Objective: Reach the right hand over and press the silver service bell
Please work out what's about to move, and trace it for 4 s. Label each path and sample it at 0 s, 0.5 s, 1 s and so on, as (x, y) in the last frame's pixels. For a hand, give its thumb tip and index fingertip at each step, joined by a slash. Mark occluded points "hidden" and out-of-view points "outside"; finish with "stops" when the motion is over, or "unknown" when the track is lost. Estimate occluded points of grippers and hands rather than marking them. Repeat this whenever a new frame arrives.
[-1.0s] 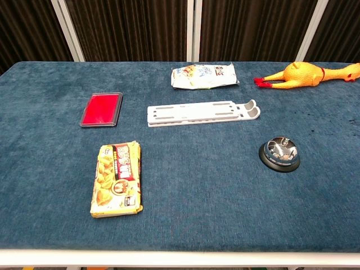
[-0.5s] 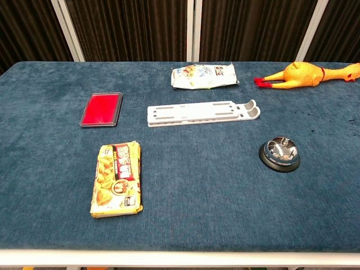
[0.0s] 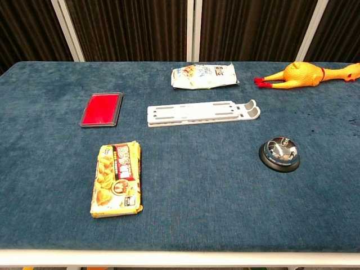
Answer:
black and silver five-fingered robot hand: outside (359, 150)/(332, 128) (340, 154)/(301, 134) (326, 156)/(289, 137) (323, 153)/(286, 133) (324, 158)/(286, 138) (325, 159)/(286, 139) (325, 152)/(289, 133) (329, 157)/(292, 138)

